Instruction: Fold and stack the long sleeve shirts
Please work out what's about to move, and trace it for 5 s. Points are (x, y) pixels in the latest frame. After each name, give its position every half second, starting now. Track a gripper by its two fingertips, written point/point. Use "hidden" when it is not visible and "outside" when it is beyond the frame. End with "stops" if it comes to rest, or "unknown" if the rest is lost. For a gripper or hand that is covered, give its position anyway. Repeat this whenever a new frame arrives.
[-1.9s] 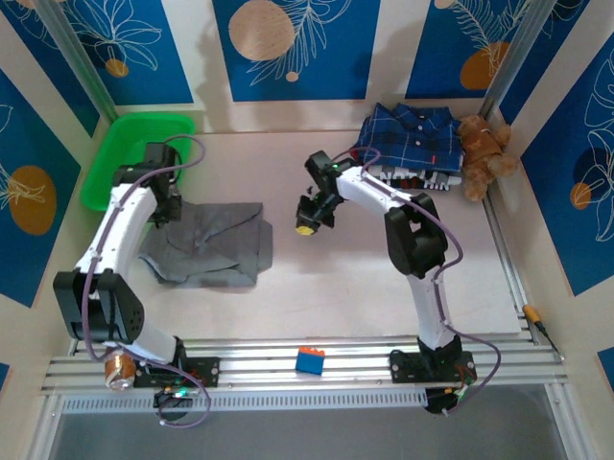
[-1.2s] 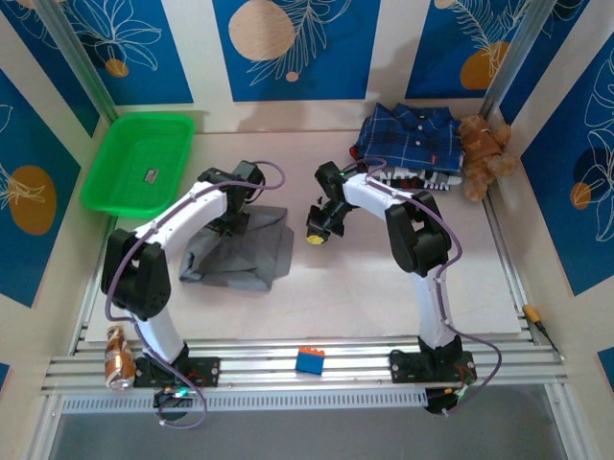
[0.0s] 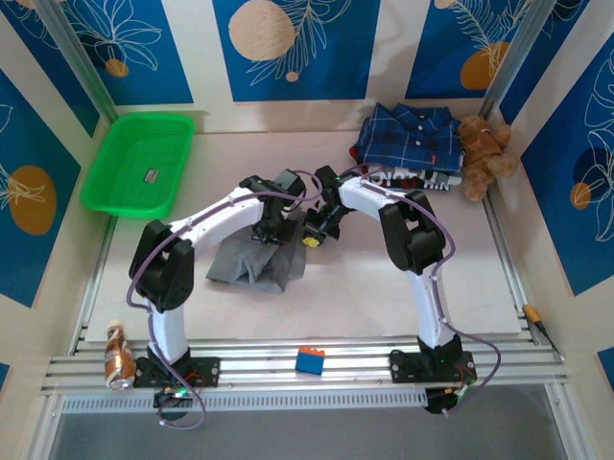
robot's left gripper: (278, 242)/(279, 243) (288, 246)/(304, 246) (266, 216)/(287, 208) (261, 272)/(268, 268) (269, 285)/(280, 278) (240, 222)/(252, 212) (236, 230)/(248, 223) (227, 211)/(249, 198) (230, 280)/(250, 263) (231, 280)/(250, 264) (221, 228)/(245, 215)
robot's right gripper: (306, 245)/(307, 245) (304, 243)/(309, 245) (315, 227)/(326, 234) (295, 217)/(300, 220) (289, 214)/(295, 218) (275, 239)/(283, 242) (274, 285)/(280, 287) (276, 256)/(298, 259) (290, 250)/(312, 250) (288, 249)/(308, 248) (291, 248)/(300, 248)

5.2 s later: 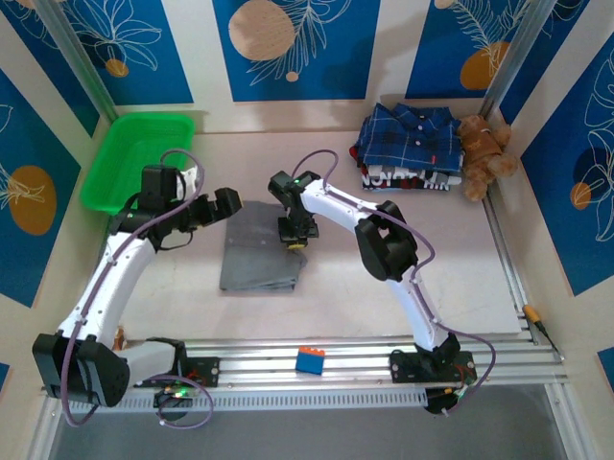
gray button-up shirt: (262, 246) (320, 203) (343, 187) (299, 237) (299, 237) (297, 237) (293, 240) (289, 243) stops
robot's left gripper: (212, 214)/(239, 203) (206, 171)/(234, 160) (209, 179)/(236, 167) (196, 209)/(225, 193) (237, 248)/(252, 240) (259, 236)/(265, 234) (292, 198)/(297, 196) (259, 156)/(276, 145) (233, 228)/(256, 213) (236, 248)/(259, 233) (244, 252)/(267, 238)
robot's right gripper: (295, 246)/(297, 246) (347, 190)/(349, 190) (313, 213)/(314, 212) (255, 258)/(275, 255) (312, 222)/(316, 222) (327, 258)/(328, 259) (253, 265)/(255, 266) (265, 223)/(284, 237) (317, 208)/(339, 209) (306, 219)/(324, 218) (301, 226)/(309, 223)

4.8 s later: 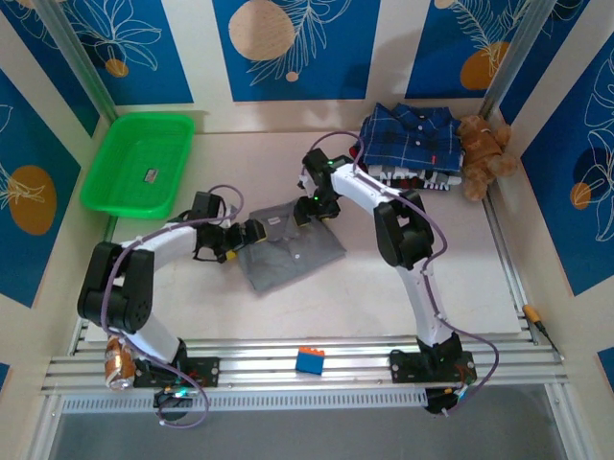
gray button-up shirt: (290, 244) (291, 244) (334, 182) (368, 149) (403, 117) (416, 139) (420, 140) stops
robot's left gripper: (241, 252)/(265, 238) (244, 249)/(268, 236) (241, 191)/(265, 179) (239, 159)/(263, 150) (236, 168)/(262, 159) (223, 181)/(252, 174) (210, 185)/(241, 177) (187, 214)/(218, 203) (162, 224)/(197, 219) (181, 228)/(213, 229) (188, 217)/(219, 221)
robot's right gripper: (301, 225)/(319, 221) (309, 221)/(310, 221) (341, 154)/(342, 154) (370, 106)/(370, 106) (412, 93)/(413, 93) (443, 128)/(449, 130) (442, 124)/(469, 135) (422, 127)/(455, 140) (391, 221)/(426, 224) stops

